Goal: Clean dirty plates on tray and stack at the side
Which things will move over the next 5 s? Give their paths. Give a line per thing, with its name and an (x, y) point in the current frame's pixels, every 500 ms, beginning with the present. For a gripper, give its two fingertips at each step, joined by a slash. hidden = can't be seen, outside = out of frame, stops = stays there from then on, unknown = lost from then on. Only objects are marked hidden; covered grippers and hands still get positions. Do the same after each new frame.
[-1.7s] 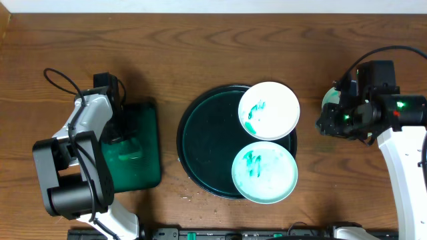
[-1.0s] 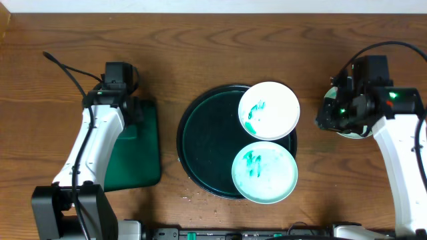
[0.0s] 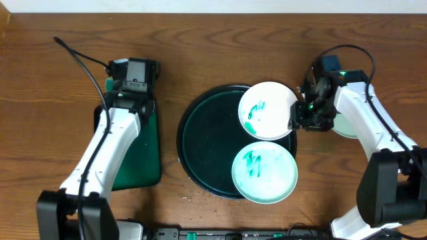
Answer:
white plate: (269, 111) (269, 111) (268, 111) (266, 111) (264, 111) (256, 114) (242, 122) (234, 127) stops
mint green plate: (265, 172) (265, 172) (265, 172) (265, 172) (265, 172) (264, 174) (263, 179) (262, 182) stops
green sponge: (116, 87) (106, 88) (99, 89) (99, 90) (99, 90) (99, 91) (99, 91) (99, 91) (118, 116) (141, 139) (162, 140)
robot's left gripper: (118, 97)/(119, 97) (113, 100)/(114, 99) (104, 102)/(105, 101) (104, 104)/(106, 103) (105, 104)/(106, 103) (105, 104)/(106, 103) (105, 104)/(106, 103) (105, 104)/(106, 103) (109, 111)/(111, 111) (136, 128)/(137, 127) (142, 132)/(144, 131)
robot's right gripper: (289, 127)/(305, 128) (285, 122)/(304, 122) (284, 118)/(303, 118) (283, 116)/(299, 116) (290, 109)/(290, 109) (287, 111)/(287, 111) (269, 115)/(269, 115) (262, 122)/(262, 122) stops

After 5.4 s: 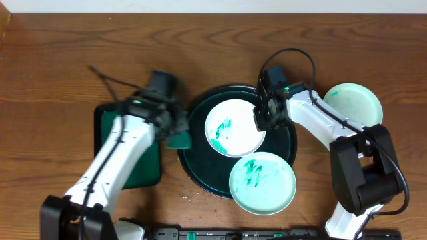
white plate: (236, 128) (235, 128) (235, 129) (234, 129) (230, 130) stops
mint green plate: (263, 183) (263, 183) (263, 183) (265, 183) (260, 184) (258, 185) (258, 185) (258, 185) (254, 187) (250, 188) (250, 188)
green sponge: (178, 139) (211, 149) (224, 136) (229, 137) (218, 139) (237, 143) (227, 142) (209, 138) (216, 133) (222, 128) (206, 129)
robot's left gripper: (178, 126)/(179, 125) (212, 136)/(213, 136) (221, 121)/(223, 121) (230, 126)/(231, 126) (204, 131)/(206, 130) (240, 131)/(241, 131) (219, 118)/(220, 117) (200, 131)/(201, 131) (226, 132)/(227, 132) (218, 118)/(220, 118) (199, 124)/(201, 123)
robot's right gripper: (263, 124)/(263, 124) (262, 125)/(262, 125) (261, 125)/(261, 125) (260, 124)/(260, 124) (257, 126)/(257, 126) (257, 127)/(257, 127) (257, 129)/(257, 129) (255, 129)/(255, 129) (255, 131)/(255, 131) stops

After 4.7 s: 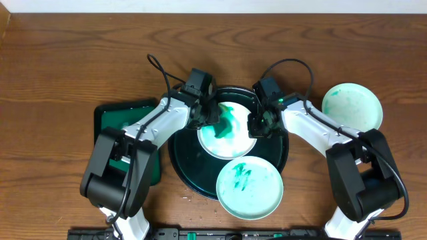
white plate: (228, 131) (228, 131) (227, 131) (226, 129) (237, 115) (240, 109) (239, 106) (240, 107) (235, 107) (239, 104) (319, 83)
green sponge: (222, 127) (196, 130) (149, 133) (138, 135) stops
robot's left gripper: (210, 119)/(211, 118) (191, 116)/(192, 116) (136, 119)/(137, 119) (127, 120)/(129, 119) stops
robot's right gripper: (256, 133)/(256, 133) (255, 133)/(255, 133) (255, 130)/(255, 130) (250, 113)/(250, 113) (250, 101)/(250, 101) (246, 92)/(246, 92) (238, 94)/(238, 94) (238, 94)/(238, 94) (236, 94)/(236, 94) (257, 91)/(257, 91) (359, 91)/(359, 91)

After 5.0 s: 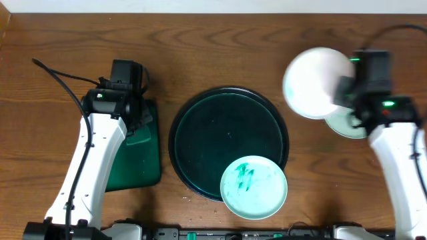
white plate: (319, 83) (361, 108) (353, 109) stops
mint green plate: (254, 187) (254, 187) (254, 187) (254, 187) (254, 187) (254, 187) (254, 187) (253, 185) (250, 174) (240, 152) (237, 155)
robot's left gripper: (128, 121)/(130, 120) (128, 121)/(130, 120) (128, 121)/(130, 120) (128, 121)/(130, 120) (128, 121)/(130, 120) (128, 121)/(130, 120) (128, 121)/(130, 120) (128, 121)/(130, 120) (128, 121)/(130, 120) (130, 122)/(131, 121) (133, 129)/(134, 129)
robot's right gripper: (359, 91)/(359, 91) (389, 124)/(389, 124) (372, 126)/(378, 132) (366, 94)/(385, 110) (308, 120)/(342, 133) (266, 166)/(296, 176) (272, 203)/(300, 214) (275, 200)/(288, 207) (278, 180)/(278, 180) (269, 153)/(269, 153) (265, 155)/(265, 155)

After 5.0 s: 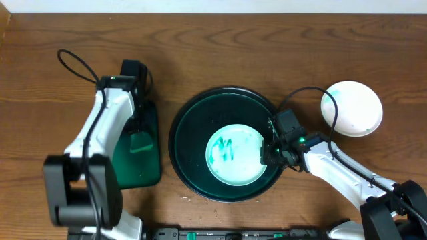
mint green plate: (237, 155) (235, 156) (234, 157) (234, 157) (234, 157) (234, 157) (234, 157) (233, 158) (234, 158) (236, 159) (227, 155)
green sponge: (141, 142) (141, 147) (97, 90) (92, 88) (94, 89) (96, 90) (135, 118) (183, 146) (219, 160) (239, 169) (235, 164)
rectangular basin of green water: (127, 145) (127, 145) (127, 145) (127, 145) (127, 145) (127, 145) (127, 145) (127, 145) (127, 145) (127, 145) (119, 147)
robot's left gripper: (133, 129)/(134, 129) (132, 134)/(134, 134) (106, 108)/(108, 108) (98, 102)/(99, 101) (97, 101)/(99, 100) (98, 103)/(99, 103) (132, 125)/(134, 125) (187, 131)/(189, 131) (216, 147)/(217, 147) (252, 159)/(253, 159) (245, 151)/(246, 151)

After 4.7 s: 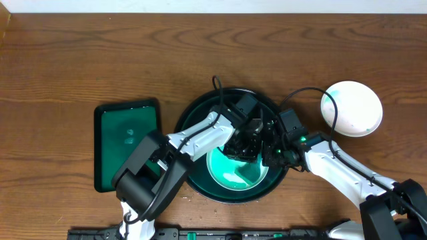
mint green plate: (238, 159) (219, 152) (201, 145) (201, 145) (201, 145) (201, 145) (201, 145) (201, 145) (201, 145) (201, 145) (216, 149)
green sponge: (248, 173) (227, 158) (206, 144) (206, 145) (207, 146) (205, 143) (193, 138) (185, 135) (193, 139) (212, 149) (215, 147)
round black tray: (233, 145) (213, 140) (193, 135) stops
rectangular basin of green water: (127, 145) (114, 149) (100, 153) stops
robot's left gripper: (255, 162)/(256, 162) (232, 141)/(233, 141) (195, 134)/(196, 134) (197, 134)/(198, 134) (201, 134)/(202, 135) (206, 132)/(208, 132) (182, 123)/(184, 123) (181, 123)/(182, 123) (183, 125)/(184, 125) (212, 136)/(213, 137) (213, 134)/(214, 134)
robot's right gripper: (266, 157)/(266, 157) (261, 156)/(261, 156) (259, 156)/(261, 156) (252, 148)/(259, 148) (251, 145)/(258, 146) (249, 142)/(256, 142) (240, 137)/(247, 137) (226, 142)/(233, 142) (228, 142)/(228, 142) (228, 142)/(228, 142) (243, 143)/(243, 143)

